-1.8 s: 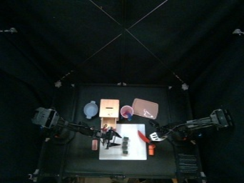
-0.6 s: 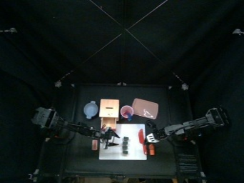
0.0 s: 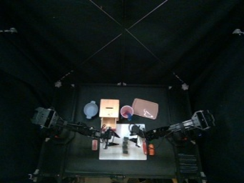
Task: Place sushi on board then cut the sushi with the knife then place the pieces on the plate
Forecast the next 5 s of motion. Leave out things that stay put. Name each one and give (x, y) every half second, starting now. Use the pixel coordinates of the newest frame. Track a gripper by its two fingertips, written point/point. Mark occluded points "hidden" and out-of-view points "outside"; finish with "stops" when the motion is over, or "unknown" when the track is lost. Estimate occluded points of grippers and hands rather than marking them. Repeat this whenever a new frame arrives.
dark green sushi piece: (126, 139) (126, 139) (126, 139) (126, 139) (128, 137) (140, 124) (140, 117) (138, 111) (137, 108) stops
robot's right gripper: (131, 141)/(133, 134) (127, 141)/(128, 134) (125, 141)/(126, 134) (125, 142)/(126, 135) (124, 140)/(125, 136) (135, 129)/(137, 125) (140, 111)/(144, 109) (133, 106)/(137, 105) (132, 107)/(138, 105) (138, 109)/(143, 107) (133, 142)/(134, 135)

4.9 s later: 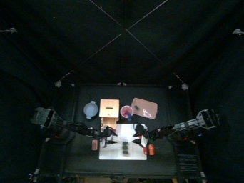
dark green sushi piece: (125, 143) (125, 143) (125, 143) (125, 143) (125, 143) (125, 143) (125, 143) (125, 143) (125, 143) (131, 137) (141, 118)
robot's left gripper: (117, 134)/(116, 143) (118, 134)/(117, 143) (118, 134)/(117, 142) (116, 134)/(115, 143) (114, 134)/(113, 142) stops
robot's right gripper: (134, 138)/(136, 132) (126, 149)/(127, 141) (125, 147)/(126, 139) (124, 145)/(125, 138) (124, 145)/(125, 138) (124, 146)/(125, 138) (124, 146)/(125, 138) (124, 146)/(125, 139) (124, 146)/(125, 139) (125, 142)/(126, 137) (139, 125)/(141, 121)

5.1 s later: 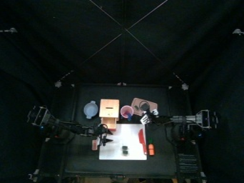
dark green sushi piece: (143, 115) (141, 108) stops
dark green sushi piece: (125, 148) (125, 148) (125, 148) (125, 148) (125, 148) (125, 147) (126, 145) (134, 130) (144, 113) (146, 108) (145, 108)
robot's right gripper: (140, 121)/(143, 118) (140, 108)/(143, 106) (138, 108)/(144, 104) (133, 127)/(137, 121) (127, 151)/(128, 143) (125, 152)/(126, 144) (125, 150)/(126, 144) (129, 139)/(131, 134) (143, 116)/(147, 113) (144, 110)/(147, 108) (141, 110)/(146, 107)

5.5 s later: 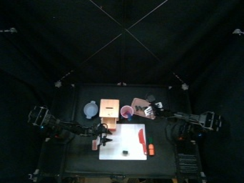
dark green sushi piece: (125, 152) (125, 152) (125, 152) (125, 152) (126, 151) (141, 126) (149, 112) (149, 108) stops
robot's right gripper: (143, 109)/(148, 106) (137, 132)/(140, 126) (127, 153)/(128, 146) (124, 155)/(126, 148) (125, 155)/(126, 149) (134, 134)/(137, 130) (148, 114)/(151, 112) (147, 110)/(150, 108) (146, 110)/(151, 106) (145, 108)/(150, 105) (139, 124)/(141, 118)

